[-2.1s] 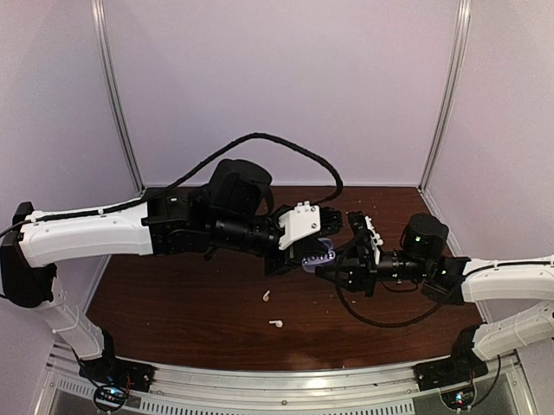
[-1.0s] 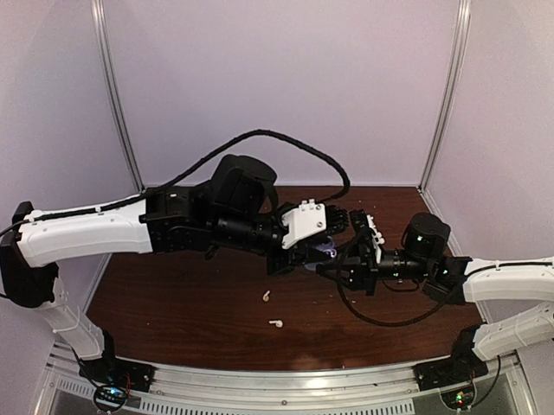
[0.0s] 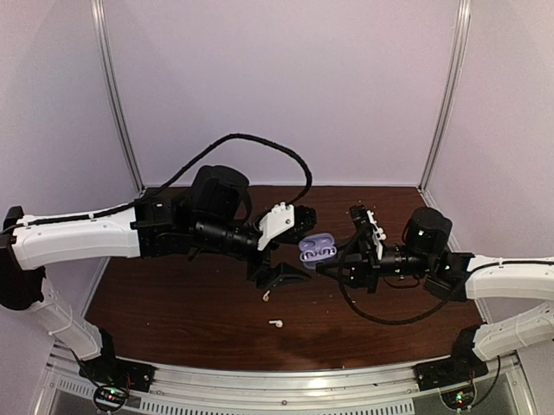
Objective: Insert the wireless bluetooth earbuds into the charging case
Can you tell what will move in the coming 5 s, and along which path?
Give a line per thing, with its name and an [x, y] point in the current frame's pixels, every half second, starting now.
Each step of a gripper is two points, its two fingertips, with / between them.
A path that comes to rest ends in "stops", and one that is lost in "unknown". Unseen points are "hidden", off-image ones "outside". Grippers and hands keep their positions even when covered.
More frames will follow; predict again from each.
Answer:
purple charging case: [317, 251] [315, 246] [313, 239] [288, 217] [276, 224] [279, 229] [286, 230] stops
left gripper: [313, 278]/[306, 240] [306, 266]/[293, 229] [296, 248]/[277, 213] [262, 212]/[239, 206] [248, 208]/[224, 208] [241, 214]/[216, 213] [239, 215]/[215, 215] [240, 216]/[217, 216] [242, 217]/[220, 217] [245, 221]/[223, 219] [246, 222]/[224, 220]
right gripper: [316, 267]/[327, 255] [314, 259]/[325, 247] [311, 248]/[321, 236] [283, 226]/[293, 216] [272, 231]/[281, 222] [275, 235]/[283, 225] [300, 227]/[307, 215] [353, 216]/[361, 206] [395, 235]/[401, 222] [399, 253]/[407, 242] [400, 259]/[409, 250]

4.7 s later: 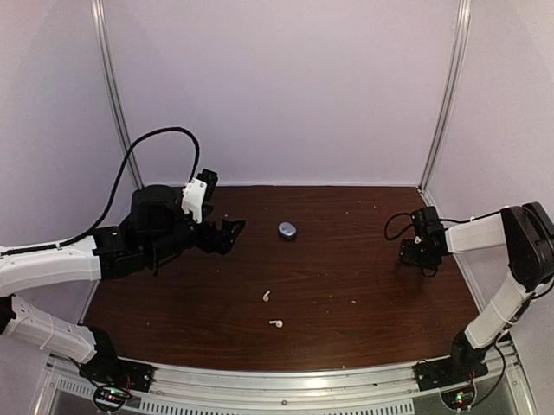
pink charging case: hidden hidden [379, 229] [343, 214] [315, 233] [308, 236] [307, 239] [304, 236] [298, 239] [295, 252] [296, 254]
left gripper: [246, 222]/[224, 220] [246, 222]/[224, 220] [240, 214]/[227, 212] [262, 210]/[261, 206] [288, 224]/[286, 221] [305, 235]/[303, 230] [308, 239]/[306, 233] [304, 240]/[301, 232] [297, 247]/[294, 235] [294, 260]/[291, 245] [295, 262]/[292, 246]
right gripper: [400, 259]/[409, 249] [401, 259]/[409, 250] [374, 236]/[381, 224] [337, 226]/[352, 212] [310, 245]/[323, 229] [304, 246]/[315, 231] [301, 248]/[317, 229] [304, 246]/[331, 219] [306, 249]/[331, 225] [296, 262]/[307, 247] [297, 263]/[307, 248]

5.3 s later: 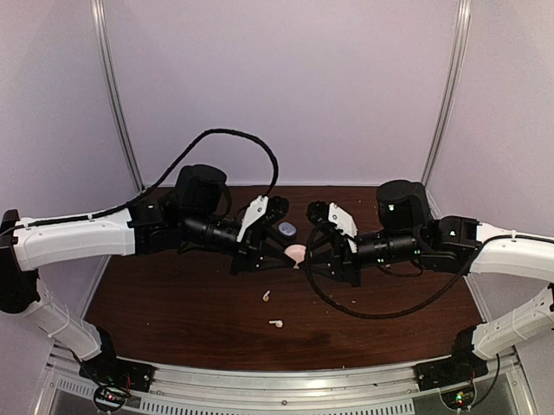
pink charging case: [297, 255] [298, 257] [297, 253] [298, 249] [302, 249] [328, 238] [338, 238] [353, 233] [362, 226] stops
left gripper: [296, 264]/[293, 247] [297, 265]/[294, 249] [295, 258]/[293, 240] [295, 249]/[293, 233] [291, 240]/[288, 224] [273, 249]/[269, 233] [273, 291]/[269, 278] [284, 314]/[273, 311] [283, 327]/[273, 324] [282, 327]/[277, 323] [282, 324]/[278, 321]
right gripper: [298, 265]/[307, 250] [298, 265]/[308, 251] [297, 262]/[308, 247] [298, 259]/[309, 245] [302, 261]/[313, 247] [326, 249]/[337, 235] [336, 248]/[347, 236] [350, 242]/[362, 232] [358, 235]/[370, 226] stops

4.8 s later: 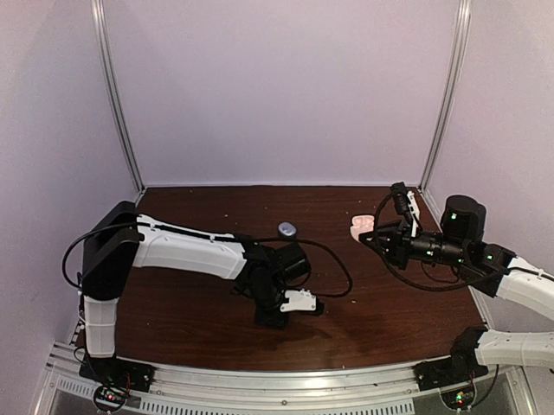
pink charging case: [363, 228] [363, 228] [360, 229] [348, 216] [327, 214] [316, 213] [315, 214] [315, 215] [314, 215] [315, 211] [315, 210]
pale pink earbud: hidden hidden [278, 244] [273, 202] [288, 197] [299, 203] [303, 207] [306, 211] stops
left gripper: [281, 327]/[278, 323] [282, 318]/[279, 315] [284, 271]/[281, 268] [278, 199]/[275, 194] [292, 195]/[289, 187] [304, 201]/[300, 193] [307, 206]/[304, 197] [311, 210]/[307, 201] stops
right gripper: [358, 237]/[371, 228] [358, 237]/[371, 228] [356, 237]/[369, 229] [344, 224]/[357, 216] [323, 225]/[338, 215] [312, 227]/[328, 215] [310, 227]/[327, 215] [309, 229]/[326, 216] [308, 229]/[326, 216] [307, 225]/[326, 214] [308, 224]/[326, 212]

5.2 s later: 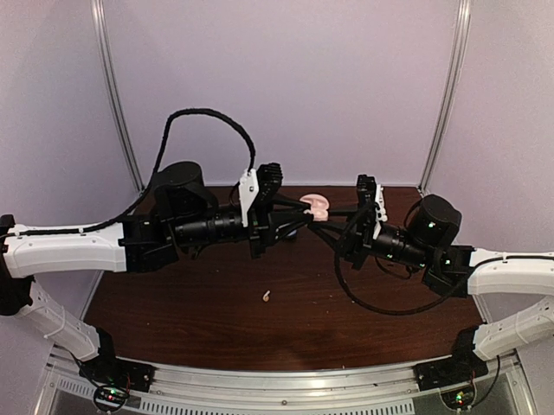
left gripper: [313, 217]/[311, 207] [310, 221]/[304, 200] [310, 229]/[298, 200] [314, 222]/[298, 194] [311, 213]/[295, 187] [310, 210]/[292, 186] [310, 215]/[294, 191] [310, 222]/[298, 197] [307, 215]/[296, 193] [302, 209]/[292, 188] [289, 200]/[278, 183]

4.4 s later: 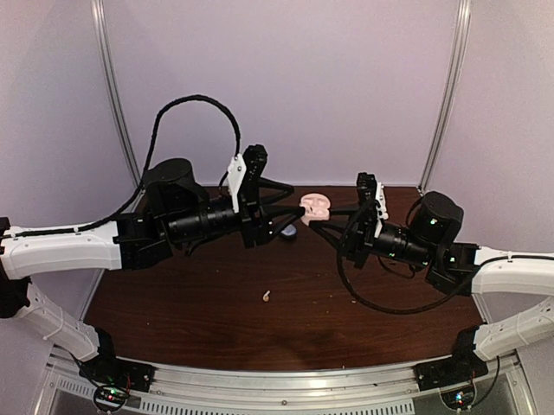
pink charging case: [315, 209] [320, 211] [325, 214] [340, 221] [349, 227] [352, 225] [355, 225] [360, 224] stops
pale pink earbud: [309, 213] [313, 214] [319, 214] [334, 222] [343, 227] [346, 225] [349, 225] [354, 224] stops
left gripper: [305, 210]/[294, 189] [292, 202]/[280, 184] [278, 196]/[265, 180] [265, 254]/[255, 245] [258, 297]/[251, 292] [267, 300]/[258, 294] [272, 299]/[262, 294] stops
right gripper: [309, 224]/[327, 212] [314, 226]/[332, 214] [321, 227]/[337, 217] [335, 234]/[351, 225] [344, 239]/[360, 230] [347, 237]/[362, 229] [350, 236]/[366, 228] [354, 235]/[371, 227] [356, 238]/[372, 230] stops

